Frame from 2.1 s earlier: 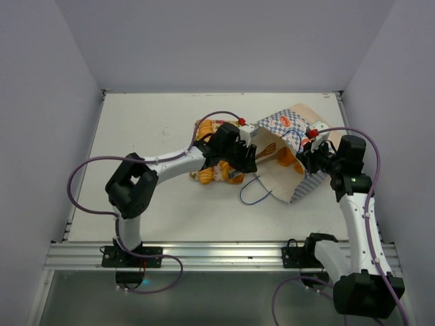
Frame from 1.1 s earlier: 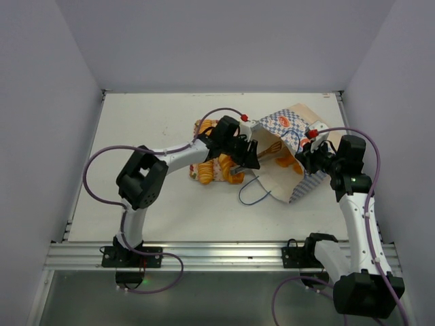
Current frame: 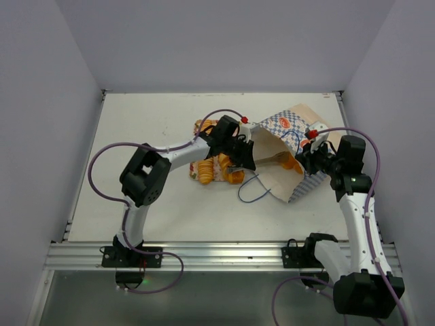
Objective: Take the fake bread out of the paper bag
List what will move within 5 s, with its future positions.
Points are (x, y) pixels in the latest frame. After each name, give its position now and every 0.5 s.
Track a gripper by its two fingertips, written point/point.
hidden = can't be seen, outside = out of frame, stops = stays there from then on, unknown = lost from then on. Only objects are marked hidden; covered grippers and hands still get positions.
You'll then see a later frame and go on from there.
blue checkered paper bag: (294, 151) (294, 151) (291, 151) (294, 149) (298, 148) (301, 147) stops
metal tongs: (258, 162) (256, 164) (244, 169) (230, 182) (215, 195) (202, 206) (196, 202) (193, 184) (190, 179) (189, 185) (189, 185)
flat orange bread: (290, 153) (290, 153) (283, 153) (273, 163) (263, 172) (256, 179) (244, 168) (230, 145) (217, 140) (215, 149) (216, 147)
long oval orange bread: (299, 162) (299, 162) (295, 160) (297, 157) (299, 153) (301, 151) stops
yellow bread slice: hidden hidden (279, 141) (283, 139) (287, 138) (291, 137) stops
small croissant: (302, 167) (302, 167) (301, 166) (305, 164) (308, 162) (313, 162) stops
robot's left gripper: (254, 168)/(256, 169) (252, 169)/(253, 169) (242, 174)/(243, 175) (231, 182)/(233, 183) (213, 200)/(214, 201) (200, 212)/(201, 213) (194, 211)/(196, 212) (195, 194)/(197, 195) (189, 180)/(191, 180) (190, 191)/(192, 191) (190, 193)/(192, 193)
robot's right gripper: (295, 156)/(295, 156) (296, 156)/(296, 156) (296, 156)/(296, 156) (297, 156)/(297, 156) (301, 153)/(301, 153) (311, 148)/(311, 148) stops

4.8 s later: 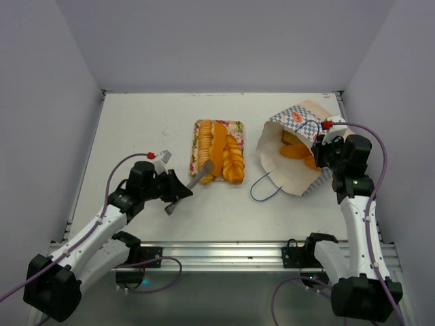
blue checkered paper bag: (302, 147) (302, 147) (302, 147) (302, 147) (302, 147) (302, 147) (301, 147) (296, 149) (292, 151) stops
metal tongs: (190, 187) (188, 184) (186, 185) (188, 185) (188, 185) (186, 183) (190, 177) (214, 176) (243, 174) (250, 163) (251, 161)
long oval orange bread: (302, 151) (302, 151) (302, 151) (302, 151) (302, 151) (302, 151) (301, 152) (296, 153) (291, 154) stops
yellow bread slice: (292, 137) (292, 137) (292, 137) (292, 137) (292, 137) (292, 137) (292, 137) (287, 138) (281, 139) stops
small croissant: (314, 162) (314, 162) (314, 162) (314, 162) (314, 162) (314, 162) (313, 162) (308, 163) (303, 164) stops
robot's left gripper: (190, 193)/(192, 193) (189, 191)/(190, 191) (187, 192)/(189, 191) (187, 192)/(191, 191) (186, 193)/(192, 192) (183, 191)/(190, 190) (180, 182)/(187, 182) (218, 199)/(223, 202) (241, 176)/(248, 182) (242, 165)/(250, 170) (245, 166)/(252, 171)
robot's right gripper: (312, 148)/(312, 148) (313, 147)/(313, 147) (313, 147)/(313, 147) (313, 147)/(313, 147) (313, 147)/(313, 147) (313, 147)/(313, 147) (312, 147)/(312, 147) (299, 155)/(299, 155) stops

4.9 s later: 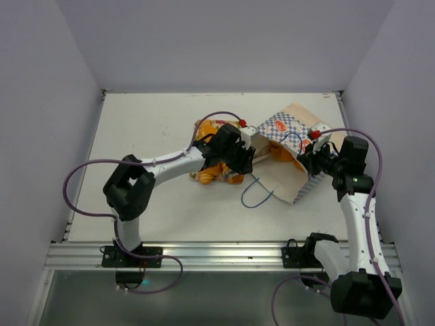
blue checkered paper bag: (293, 151) (293, 151) (294, 151) (294, 151) (294, 151) (303, 150) (311, 149) stops
metal tongs: (250, 162) (252, 161) (255, 161) (255, 162) (239, 173) (220, 183) (199, 188) (192, 162) (190, 138) (193, 139) (188, 150)
long oval orange bread: (291, 154) (291, 154) (292, 155) (294, 156) (283, 163) (271, 168) (251, 166) (230, 137) (224, 118) (232, 120) (228, 131)
yellow bread slice: (281, 139) (281, 139) (281, 139) (281, 139) (282, 141) (294, 141) (306, 141) stops
small croissant: (303, 164) (303, 164) (303, 164) (303, 164) (313, 168) (322, 170) hidden hidden hidden hidden hidden
robot's left gripper: (245, 166)/(252, 171) (245, 165)/(252, 170) (249, 165)/(255, 169) (250, 167)/(252, 168) (234, 177)/(236, 179) (214, 190)/(216, 192) (195, 198)/(198, 200) (188, 168)/(192, 170) (187, 143)/(190, 144) (190, 145)/(193, 146) (185, 163)/(188, 164)
robot's right gripper: (297, 157)/(297, 157) (297, 157)/(297, 157) (298, 158)/(298, 158) (298, 158)/(298, 158) (302, 155)/(302, 155) (314, 148)/(314, 148) (323, 146)/(323, 146) stops

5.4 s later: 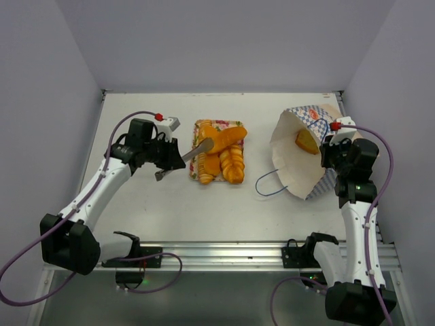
blue checkered paper bag: (311, 149) (311, 149) (311, 149) (311, 149) (311, 149) (305, 150) (300, 151) stops
metal tongs: (185, 159) (183, 159) (182, 156) (180, 149) (178, 140) (205, 160) (237, 182) (262, 175) (266, 163) (267, 156) (268, 157)
yellow bread slice: (307, 141) (307, 141) (307, 141) (307, 141) (307, 141) (297, 141) (291, 141) stops
robot's left gripper: (183, 165)/(185, 166) (181, 166)/(184, 166) (178, 163)/(184, 165) (177, 156)/(183, 157) (175, 148)/(181, 148) (196, 157)/(199, 159) (234, 192)/(237, 194) (256, 184)/(263, 184) (261, 168)/(268, 165) (263, 167)/(270, 164) (265, 167)/(272, 163)
robot's right gripper: (321, 146)/(321, 146) (321, 146)/(321, 146) (321, 146)/(321, 146) (321, 146)/(321, 146) (321, 146)/(321, 146) (313, 148)/(313, 148) (306, 151)/(306, 151) stops

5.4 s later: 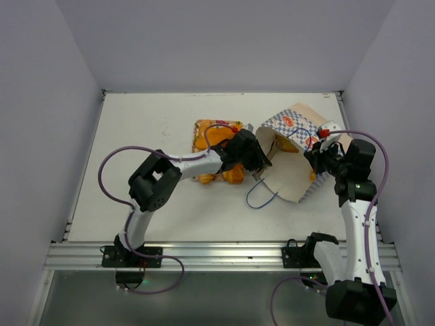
blue checkered paper bag: (299, 151) (303, 150) (310, 148) (311, 148) (311, 148) (311, 148) (311, 148) (309, 149) (298, 153) (287, 157) (288, 160)
metal tongs: (268, 158) (256, 168) (234, 186) (204, 187) (203, 188) (203, 189) (202, 189) (196, 188) (191, 186) (202, 190) (229, 195)
yellow bread slice: (289, 141) (284, 149) (273, 162) (231, 158) (229, 159) stops
small croissant: (316, 172) (320, 172) (326, 170) (326, 170) (326, 170) (326, 170) (326, 170) (326, 170) hidden (311, 172) (310, 174)
robot's left gripper: (267, 166)/(271, 164) (260, 174)/(264, 173) (231, 193)/(235, 193) (204, 194)/(207, 193) (203, 195)/(207, 193) (203, 196)/(207, 194) (199, 198)/(206, 194) (194, 198)/(202, 194) (190, 191)/(193, 191) (197, 193)/(200, 194) (227, 214)/(229, 215)
robot's right gripper: (305, 153)/(305, 153) (311, 150)/(311, 150) (320, 147)/(320, 147) (321, 147)/(321, 147) (321, 147)/(321, 147) (321, 148)/(321, 148) (321, 148)/(321, 148) (320, 148)/(320, 148) (309, 151)/(309, 151) (304, 155)/(304, 155) (300, 169)/(300, 169)

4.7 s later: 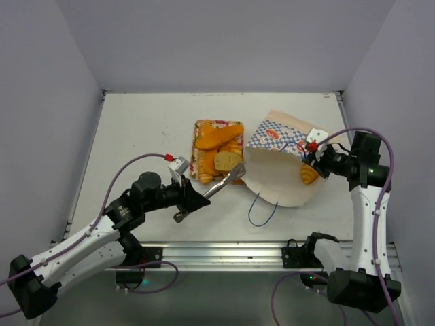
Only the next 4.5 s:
blue checkered paper bag: (286, 158) (290, 161) (292, 161) (293, 160) (293, 160) (293, 160) (293, 159) stops
metal tongs: (210, 193) (243, 197) (266, 199) (275, 194) (279, 190) (283, 190) (285, 191) (281, 191) (270, 192) (264, 188)
small croissant: (310, 173) (310, 175) (310, 177) (309, 177) (309, 176) (309, 176) (309, 176) (307, 176) (299, 175) (294, 170)
robot's left gripper: (208, 200)/(210, 201) (240, 210)/(242, 212) (261, 205)/(265, 207) (271, 200)/(278, 203) (275, 196)/(283, 199) (277, 198)/(284, 202) (281, 198)/(287, 200) (278, 199)/(283, 201) (263, 199)/(268, 201) (260, 193)/(265, 195)
robot's right gripper: (303, 160)/(303, 160) (299, 173)/(299, 173) (299, 169)/(299, 169) (299, 168)/(299, 168) (299, 168)/(299, 168) (299, 168)/(299, 168) (298, 168)/(298, 168) (299, 168)/(299, 168) (302, 165)/(302, 165) (304, 164)/(304, 164)

